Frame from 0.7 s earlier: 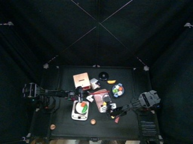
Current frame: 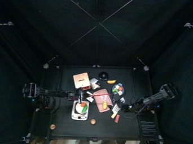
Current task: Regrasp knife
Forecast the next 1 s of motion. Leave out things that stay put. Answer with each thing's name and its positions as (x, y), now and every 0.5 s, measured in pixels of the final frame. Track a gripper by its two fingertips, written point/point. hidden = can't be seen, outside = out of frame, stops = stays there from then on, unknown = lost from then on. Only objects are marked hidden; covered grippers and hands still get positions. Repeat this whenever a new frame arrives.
red toy knife: (100, 95) (102, 100) (104, 100)
robot's left gripper: (91, 96)/(91, 98) (94, 99)/(93, 102) (97, 99)/(97, 102)
robot's right gripper: (108, 105)/(112, 100) (110, 102)/(112, 96) (110, 103)/(112, 98)

